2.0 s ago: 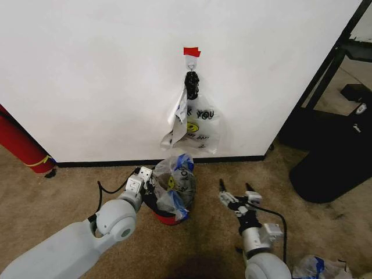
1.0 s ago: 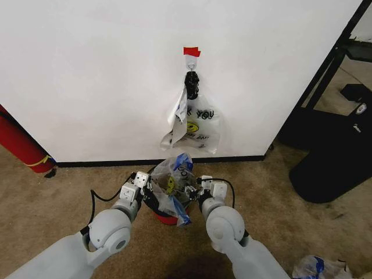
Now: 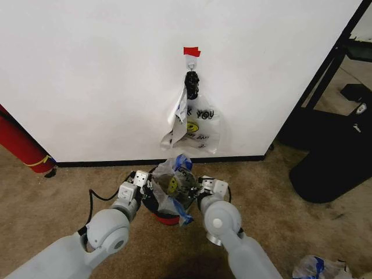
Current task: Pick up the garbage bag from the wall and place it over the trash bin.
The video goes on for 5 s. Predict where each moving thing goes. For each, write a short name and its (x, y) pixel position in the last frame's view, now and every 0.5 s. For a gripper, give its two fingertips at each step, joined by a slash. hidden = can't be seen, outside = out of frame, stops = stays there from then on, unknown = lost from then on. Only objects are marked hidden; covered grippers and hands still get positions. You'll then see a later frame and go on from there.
translucent garbage bag with blue handles: (174, 188) (174, 188) (175, 188) (175, 188) (178, 187) (183, 186) (184, 187) (184, 187) (184, 186) (186, 189) (187, 187)
red trash bin with black rim: (169, 195) (173, 196) (176, 196) (179, 195) (181, 194) (186, 194) (188, 194) (188, 194) (188, 193) (189, 190) (188, 188)
robot's left gripper: (150, 174)/(150, 174) (142, 178)/(142, 178) (138, 179)/(138, 179) (135, 187)/(135, 187) (129, 174)/(138, 176) (158, 171)/(178, 186) (164, 184)/(179, 205) (178, 188)/(187, 201) (180, 198)/(181, 199) (183, 222)/(183, 222) (183, 225)/(183, 225)
robot's right gripper: (194, 187)/(194, 187) (199, 188)/(199, 188) (203, 189)/(203, 189) (204, 188)/(204, 188) (208, 187)/(208, 187) (216, 187)/(215, 186) (213, 187)/(213, 187) (212, 189)/(212, 188) (212, 186)/(212, 186) (214, 183)/(214, 183) (214, 181)/(214, 180)

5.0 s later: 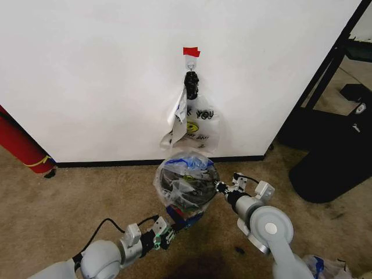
translucent garbage bag with blue handles: (187, 187) (192, 184) (192, 186) (189, 191) (185, 195) (186, 195) (186, 195) (184, 197) (177, 201) (174, 203) (174, 206)
red trash bin with black rim: (188, 188) (194, 184) (194, 185) (190, 189) (187, 192) (187, 192) (188, 192) (186, 196) (181, 203) stops
robot's left gripper: (183, 225)/(183, 225) (175, 220)/(179, 225) (177, 188)/(192, 206) (182, 167)/(199, 186) (193, 170)/(205, 184) (193, 167)/(204, 179) (192, 169)/(194, 171) (191, 159)/(192, 159) (186, 149)/(186, 149) (174, 152)/(174, 152) (176, 157)/(176, 157)
robot's right gripper: (214, 181)/(214, 180) (217, 178)/(216, 178) (220, 180)/(220, 180) (212, 184)/(211, 184) (211, 184)/(211, 184) (213, 184)/(213, 184) (212, 184)/(212, 184) (210, 187)/(210, 187) (207, 192)/(207, 192) (207, 192)/(207, 192) (207, 189)/(207, 189)

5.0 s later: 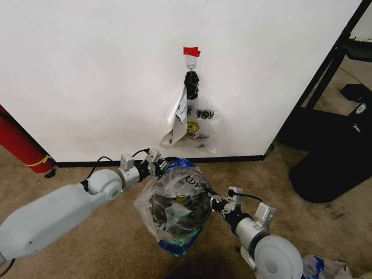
translucent garbage bag with blue handles: (174, 206) (175, 206) (174, 206) (174, 204) (178, 203) (186, 197) (200, 191) (206, 187) (204, 189) (203, 186) (201, 186)
red trash bin with black rim: (180, 204) (181, 202) (179, 200) (179, 200) (183, 200) (191, 195) (205, 191) (211, 188) (210, 189) (208, 187) (205, 187)
robot's left gripper: (176, 157)/(176, 157) (181, 159)/(181, 159) (180, 166)/(180, 166) (177, 164)/(177, 167) (166, 146)/(172, 160) (146, 135)/(164, 152) (147, 170)/(166, 174) (167, 197)/(184, 204) (174, 197)/(182, 201) (178, 199)/(178, 199) (174, 205)/(174, 205)
robot's right gripper: (207, 189)/(207, 189) (209, 188)/(208, 188) (205, 187)/(205, 187) (206, 186)/(206, 185) (208, 188)/(208, 188) (216, 187)/(216, 187) (233, 186)/(233, 186) (235, 184)/(235, 184) (234, 184)/(234, 184) (232, 182)/(232, 182) (231, 182)/(230, 182)

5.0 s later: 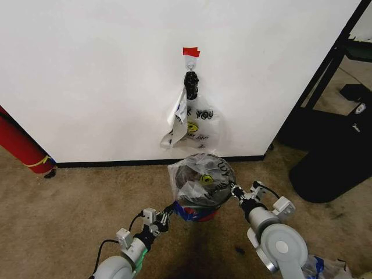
translucent garbage bag with blue handles: (201, 186) (199, 188) (200, 187) (201, 186) (197, 184) (196, 184) (196, 183) (194, 185) (193, 186) stops
red trash bin with black rim: (205, 187) (202, 187) (203, 186) (204, 185) (201, 183) (197, 184) (197, 182) (197, 183) stops
robot's left gripper: (174, 205)/(174, 205) (176, 210)/(176, 210) (163, 203)/(173, 207) (157, 182)/(174, 187) (179, 172)/(184, 173) (191, 182)/(191, 182) (194, 178)/(195, 178) (199, 183)/(199, 183) (198, 187)/(198, 187) (199, 191)/(199, 191) (203, 189)/(203, 189)
robot's right gripper: (231, 182)/(230, 182) (228, 182)/(227, 182) (229, 178)/(229, 178) (229, 180)/(229, 179) (225, 178)/(225, 178) (222, 179)/(222, 179) stops

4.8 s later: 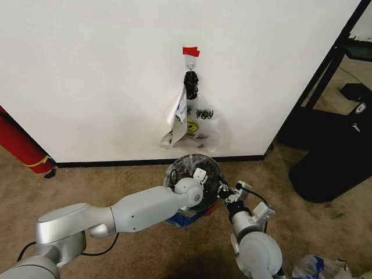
translucent garbage bag with blue handles: (192, 189) (196, 187) (196, 185) (194, 185) (192, 185) (196, 183) (200, 180) (204, 178) stops
red trash bin with black rim: (195, 186) (199, 184) (198, 183) (196, 183) (194, 183) (199, 182) (204, 180) stops
robot's left gripper: (202, 191)/(202, 191) (206, 185)/(206, 185) (207, 178)/(207, 178) (205, 182)/(205, 182) (205, 182)/(206, 182) (198, 168)/(205, 170) (163, 154)/(180, 153) (163, 167)/(177, 169) (169, 176)/(177, 177) (171, 177)/(172, 177) (171, 175)/(171, 175)
robot's right gripper: (220, 178)/(219, 178) (224, 177)/(223, 177) (222, 175)/(222, 175) (219, 175)/(219, 175) (219, 176)/(219, 176) (223, 175)/(223, 175) (230, 174)/(230, 173) stops

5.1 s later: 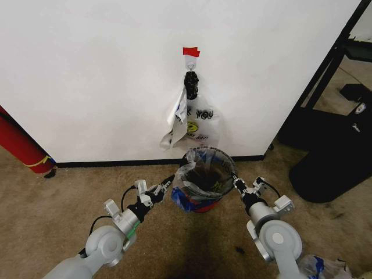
translucent garbage bag with blue handles: (204, 179) (203, 178) (204, 178) (205, 178) (205, 178) (206, 178) (205, 177) (205, 178) (204, 178) (203, 179) (196, 184)
red trash bin with black rim: (207, 180) (207, 179) (207, 179) (208, 179) (208, 179) (209, 178) (208, 178) (208, 178) (207, 178) (206, 178) (200, 183)
robot's left gripper: (174, 176)/(174, 176) (173, 179)/(175, 180) (172, 179)/(176, 180) (173, 179)/(178, 180) (178, 184)/(178, 184) (170, 177)/(172, 177) (175, 179)/(177, 180) (174, 179)/(174, 179) (170, 193)/(170, 193) (162, 184)/(166, 185) (133, 163)/(149, 166)
robot's right gripper: (233, 174)/(233, 174) (232, 174)/(232, 174) (233, 174)/(233, 174) (234, 174)/(234, 174) (234, 174)/(234, 174) (234, 174)/(233, 173) (234, 174)/(233, 174) (233, 174)/(233, 174) (233, 173)/(233, 173) (231, 174)/(231, 173) (225, 178)/(225, 177)

